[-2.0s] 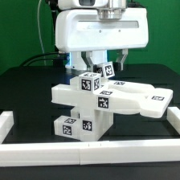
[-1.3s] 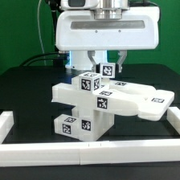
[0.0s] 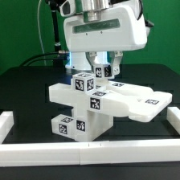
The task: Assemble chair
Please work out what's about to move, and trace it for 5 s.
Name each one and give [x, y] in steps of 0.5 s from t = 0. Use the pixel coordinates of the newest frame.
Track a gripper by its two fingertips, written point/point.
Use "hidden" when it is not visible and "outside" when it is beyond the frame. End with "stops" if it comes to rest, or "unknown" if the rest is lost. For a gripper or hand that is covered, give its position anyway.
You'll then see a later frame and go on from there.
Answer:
white cube nut with markers: [103, 72] [104, 72] [104, 72] [106, 72] [106, 73] [105, 73] [106, 73] stops
gripper: [100, 73]/[110, 74] [92, 74]/[122, 74] [89, 74]/[121, 73] [93, 75]/[120, 74] [100, 75]/[113, 75] [105, 75]/[114, 75] [99, 75]/[120, 75] [90, 76]/[122, 75] [93, 76]/[122, 74] [101, 76]/[114, 75] [101, 76]/[115, 76]

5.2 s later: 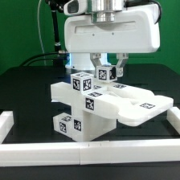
white cube nut with markers: [106, 74] [105, 74] [105, 74] [106, 75] [106, 75] [107, 75] [109, 75] stops
gripper: [103, 75]/[115, 76] [101, 74]/[120, 75] [90, 75]/[123, 74] [93, 75]/[118, 74] [100, 75]/[113, 75] [104, 74]/[112, 75] [100, 74]/[121, 75] [95, 76]/[126, 75] [101, 75]/[120, 75] [106, 75]/[115, 76] [108, 75]/[113, 76]

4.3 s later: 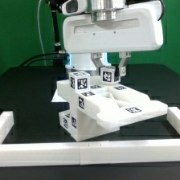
white cube nut with markers: [110, 75] [110, 76] [110, 76] [111, 76] [111, 76] [112, 76] [113, 77] stops
gripper: [105, 75]/[117, 75] [108, 75]/[113, 76] [105, 75]/[120, 77] [99, 76]/[129, 76] [97, 76]/[129, 75] [107, 75]/[119, 75] [110, 75]/[116, 76] [113, 75]/[115, 76] [109, 74]/[131, 76] [104, 75]/[134, 75] [101, 79]/[134, 78]

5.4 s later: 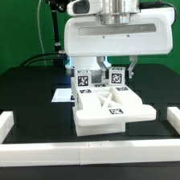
white cube nut with markers: [117, 76] [115, 76] [118, 77] [116, 76] [118, 76] [118, 76] [118, 76] [118, 76] [119, 76] [119, 76] [121, 76]
white chair assembly: [105, 105] [105, 105] [102, 104] [98, 103] stops
gripper: [110, 78]/[124, 78] [111, 78]/[122, 79] [115, 78]/[122, 79] [116, 78]/[118, 80] [117, 77]/[118, 80] [110, 76]/[132, 80] [105, 78]/[134, 79] [106, 79]/[132, 79] [112, 78]/[125, 79] [115, 78]/[122, 80] [120, 78]/[122, 81]

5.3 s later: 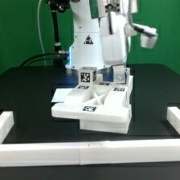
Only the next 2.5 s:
white cube nut with markers: [122, 76] [125, 77] [126, 77] stops
white chair assembly: [100, 102] [103, 101] [104, 100] stops
gripper: [122, 79]/[121, 82] [128, 79]/[122, 82] [133, 77]/[119, 84] [142, 49]/[128, 53] [142, 53]/[127, 57] [142, 54]/[127, 58]

